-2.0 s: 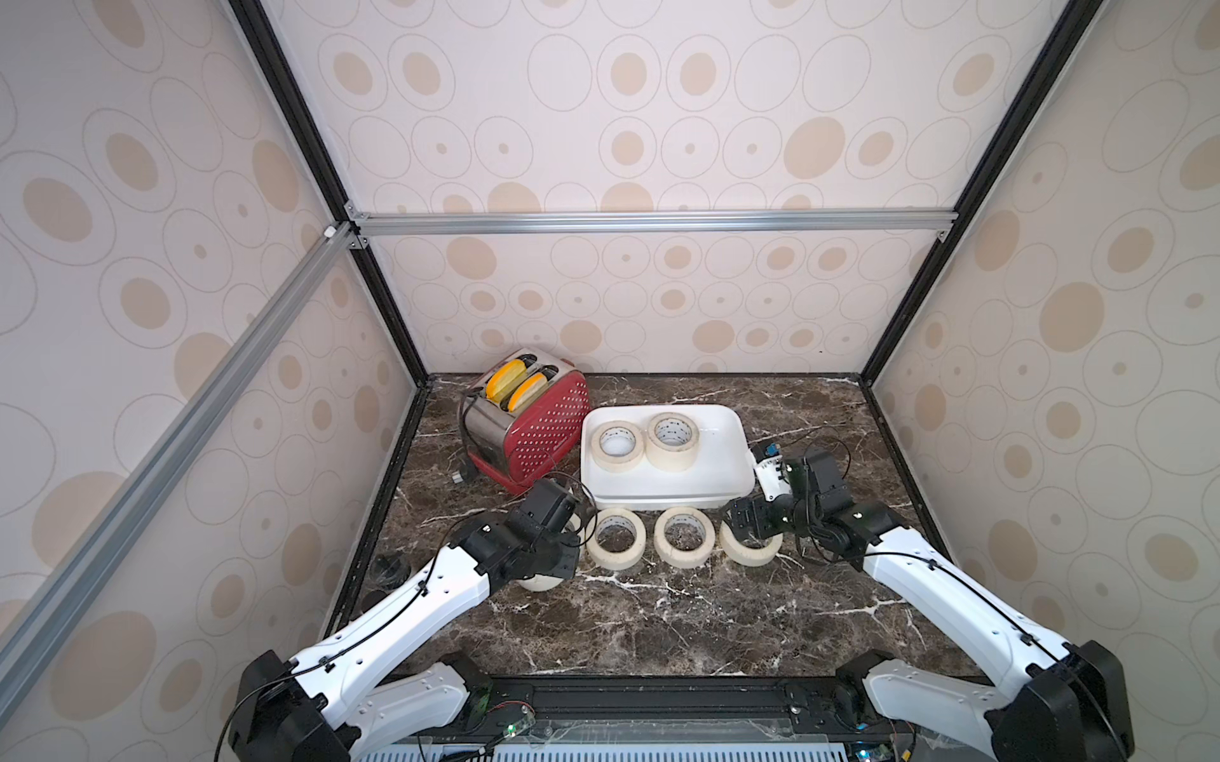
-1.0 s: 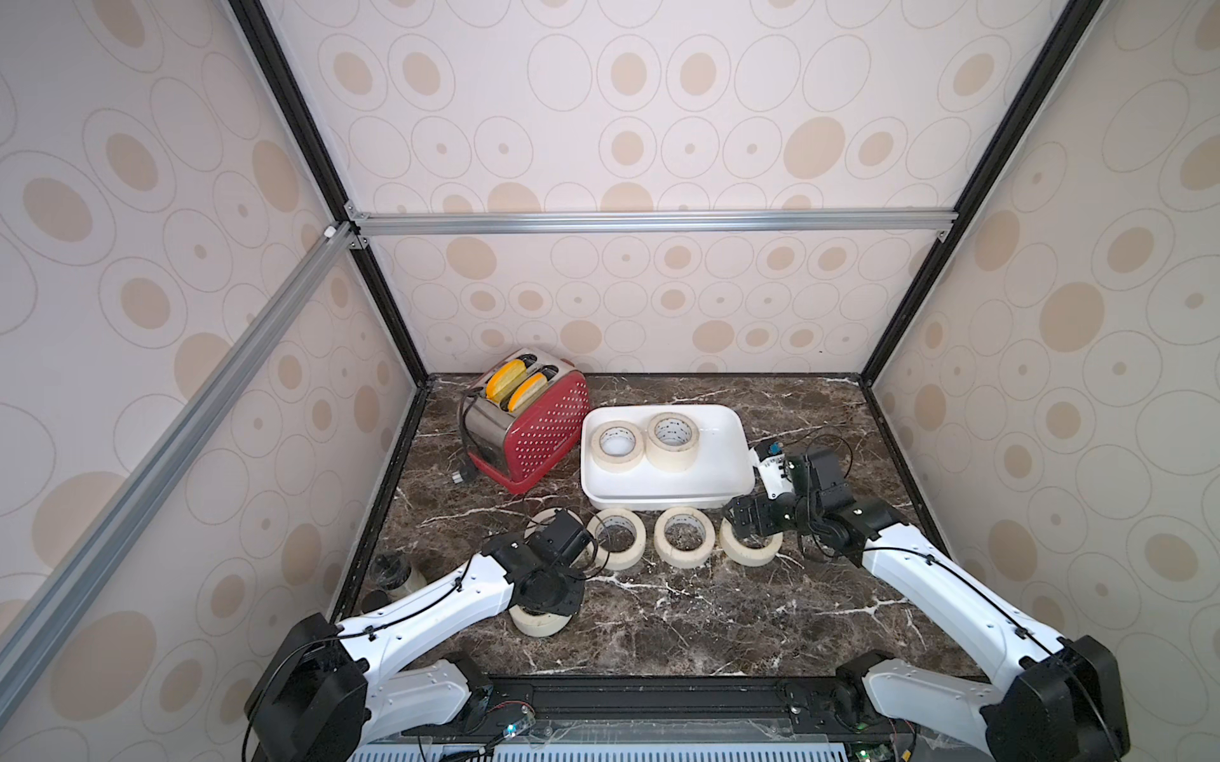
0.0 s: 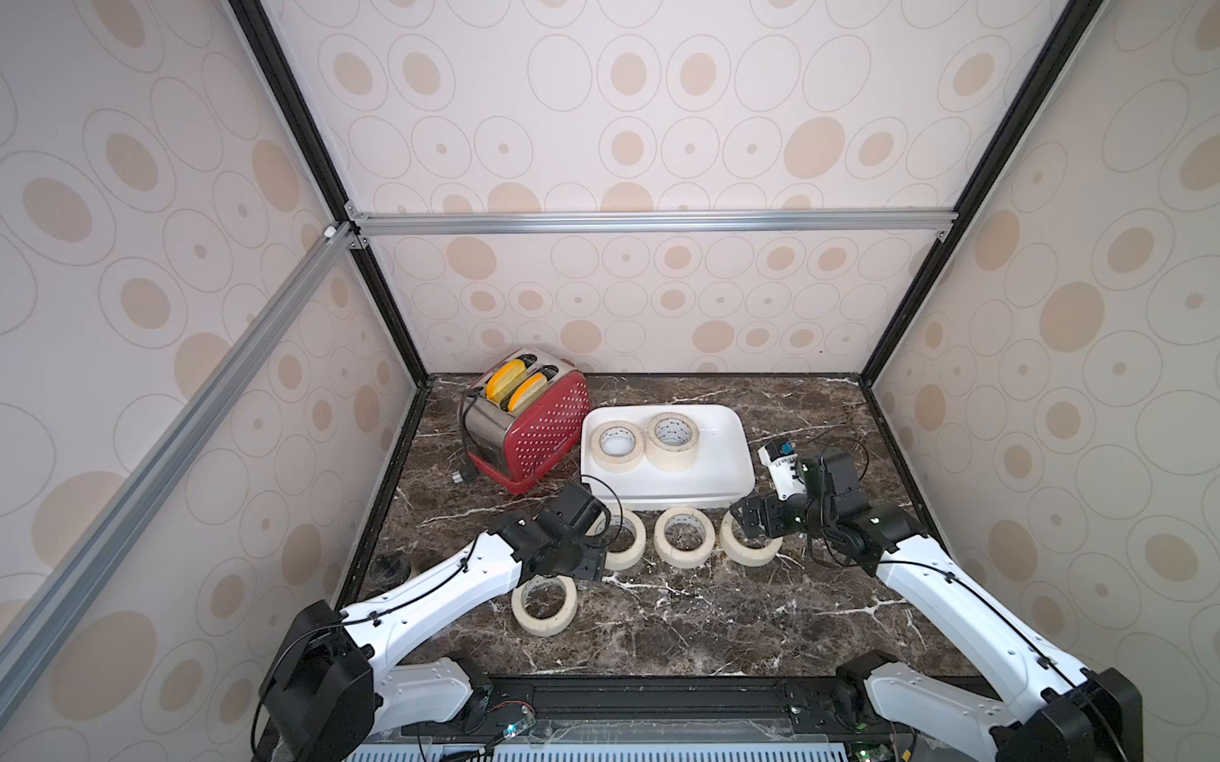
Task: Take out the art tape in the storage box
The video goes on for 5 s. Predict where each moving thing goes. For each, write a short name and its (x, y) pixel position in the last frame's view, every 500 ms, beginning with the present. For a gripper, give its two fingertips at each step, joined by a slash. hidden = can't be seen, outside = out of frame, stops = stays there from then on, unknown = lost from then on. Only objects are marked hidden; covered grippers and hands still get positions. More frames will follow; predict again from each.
cream masking tape roll: (616, 446) (616, 446) (616, 446) (616, 446) (616, 446) (614, 448) (611, 448) (601, 451) (588, 475) (589, 527) (589, 566)
robot's left gripper: (566, 555)/(602, 561) (586, 478)/(623, 486) (613, 451)/(641, 463) (622, 445)/(645, 457) (626, 453)/(640, 459) (631, 453)/(639, 457) (628, 456)/(637, 459) (619, 450)/(628, 453) (603, 465)/(613, 468) (609, 522)/(619, 525) (610, 566)/(620, 568)

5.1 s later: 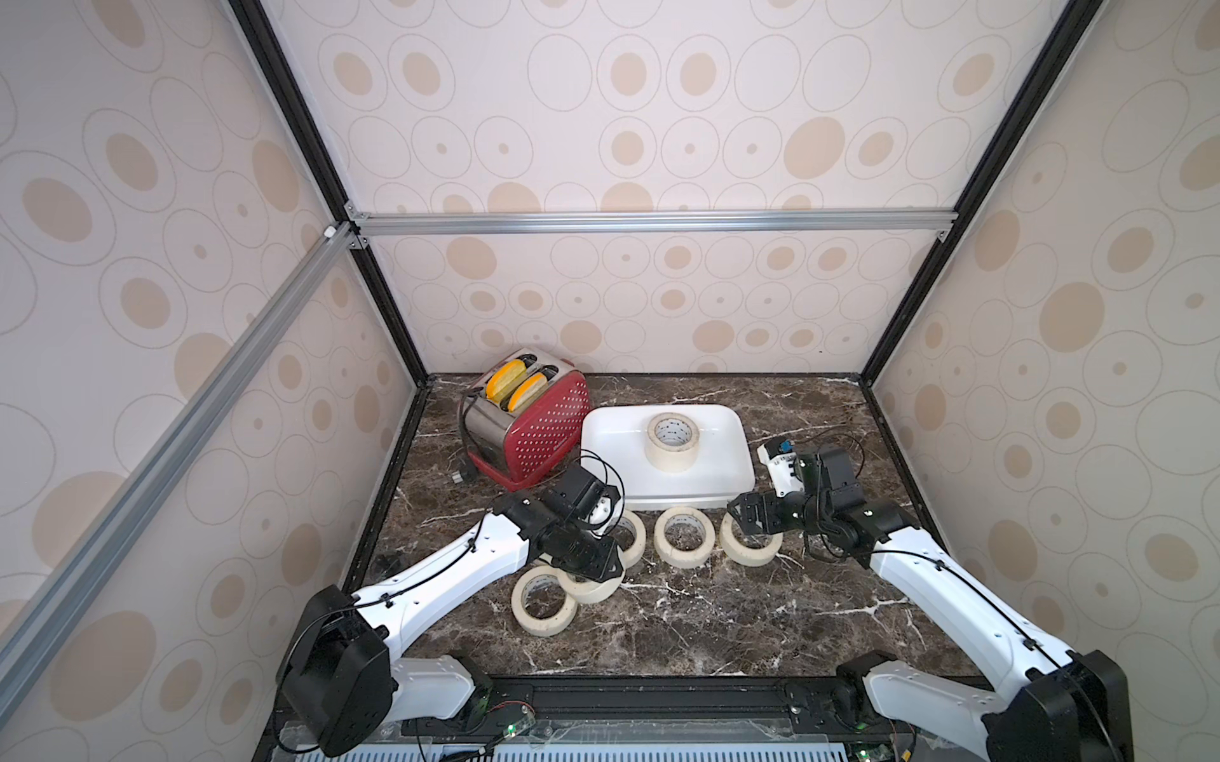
cream masking tape roll: (589, 571) (606, 596) stops
robot's left gripper: (611, 571)/(620, 574) (625, 599)/(634, 603) (624, 609)/(633, 613) (624, 603)/(636, 608) (616, 591)/(637, 601) (590, 550)/(623, 568) (579, 502)/(625, 525) (562, 500)/(612, 522) (564, 510)/(613, 533) stops
robot's right gripper: (730, 507)/(773, 498) (730, 507)/(773, 498) (732, 506)/(776, 496) (734, 507)/(778, 496) (737, 508)/(781, 498) (738, 508)/(782, 497) (723, 490)/(765, 487) (704, 454)/(737, 455) (696, 432)/(722, 435) (688, 429)/(709, 432) (689, 431)/(702, 433)

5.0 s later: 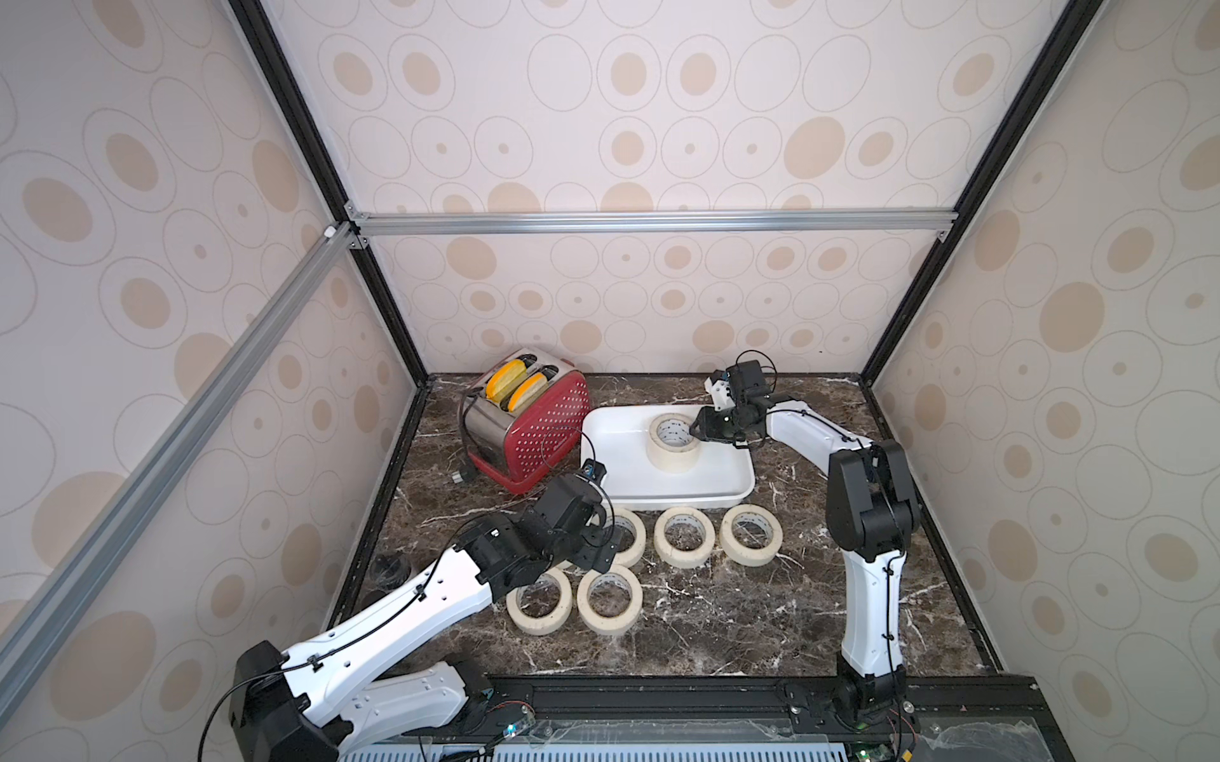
cream masking tape roll: (675, 436) (680, 438) (689, 448) (711, 486) (717, 554) (706, 602) (695, 598) stops
robot's left gripper: (568, 514)/(616, 537) (567, 515)/(615, 538) (570, 513)/(618, 535) (569, 508)/(618, 529) (568, 500)/(618, 520) (572, 491)/(622, 511) (572, 491)/(621, 511) (571, 490)/(620, 510) (571, 491)/(620, 511) (565, 498)/(614, 518) (563, 506)/(613, 526)
robot's right gripper: (689, 431)/(701, 433) (694, 434)/(700, 434) (704, 444)/(710, 444) (728, 477)/(735, 477) (737, 542)/(744, 540) (725, 585)/(732, 582) (713, 581)/(720, 578) (707, 579)/(716, 575) (703, 548)/(726, 538) (707, 476)/(740, 471) (703, 444)/(734, 442)

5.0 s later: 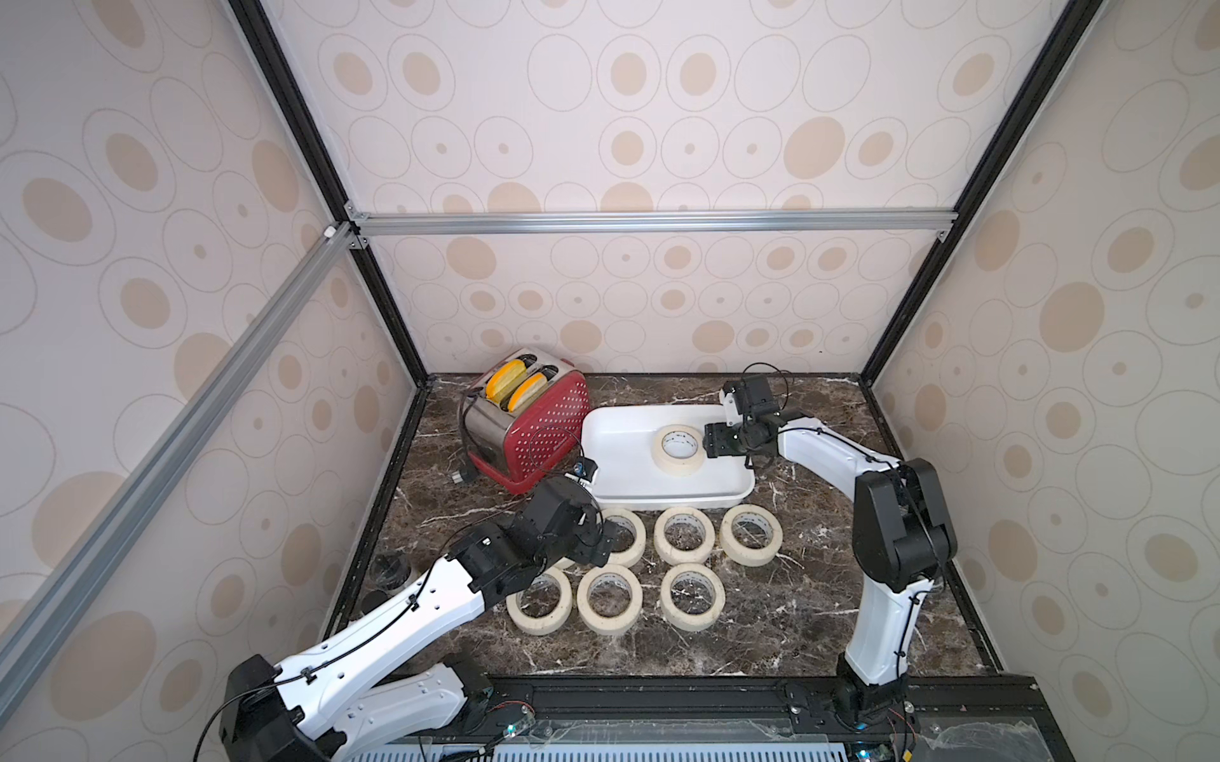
cream masking tape roll: (679, 448) (679, 448) (677, 450) (678, 454) (685, 458) (699, 466) (724, 505) (749, 558) (758, 582) stops
robot's right gripper: (703, 444)/(734, 442) (690, 442)/(712, 442) (692, 447)/(702, 447) (694, 449)/(701, 449) (701, 449)/(709, 449) (717, 458)/(724, 458) (743, 492)/(752, 491) (771, 547)/(780, 546) (780, 580)/(789, 580) (788, 584)/(797, 586) (775, 578)/(790, 580)

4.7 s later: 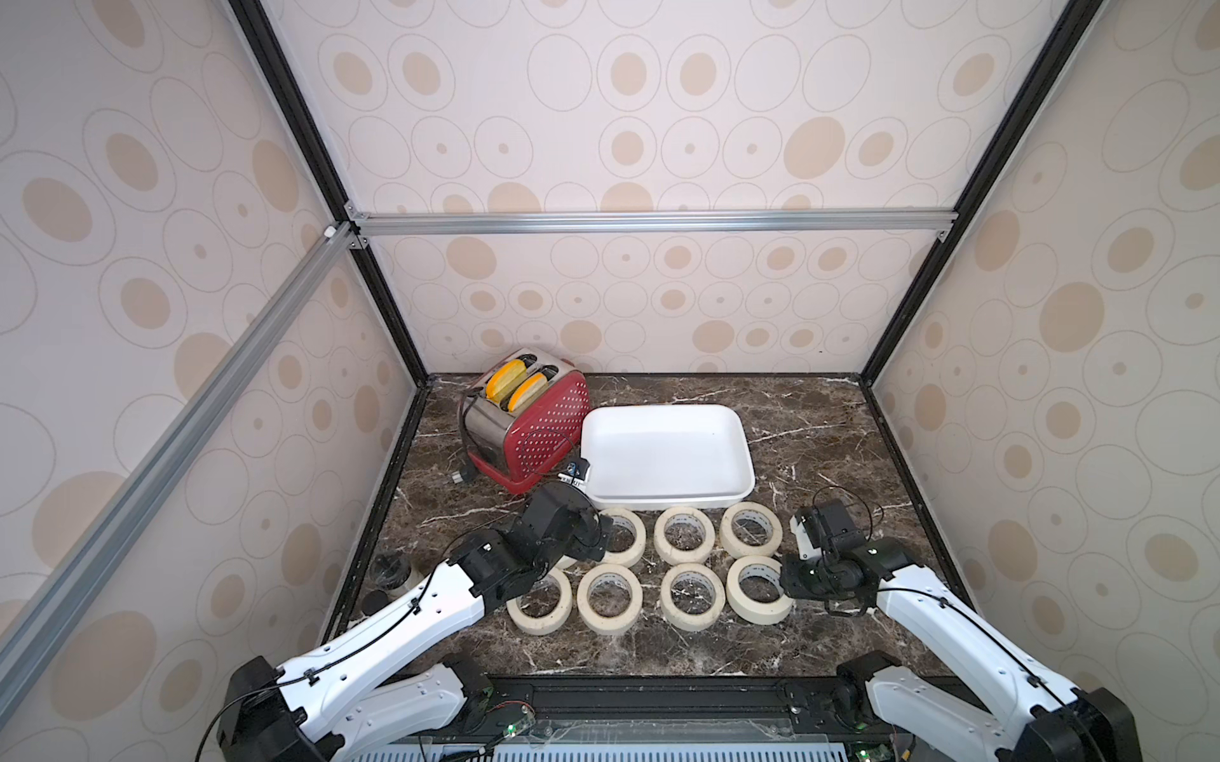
robot's left gripper: (555, 502)/(606, 519) (542, 494)/(595, 509) (505, 486)/(560, 491) (478, 496)/(534, 492) (477, 494)/(534, 491) (444, 501)/(498, 488) (419, 506)/(468, 481) (435, 496)/(483, 483) (442, 482)/(490, 472) stops
robot's right gripper: (783, 582)/(793, 583) (773, 573)/(795, 576) (784, 515)/(836, 518) (817, 478)/(873, 485) (818, 484)/(871, 488) (818, 478)/(870, 483) (815, 481)/(865, 485) (813, 482)/(864, 485) (813, 482)/(863, 485) (812, 481)/(863, 484) (813, 495)/(864, 499)

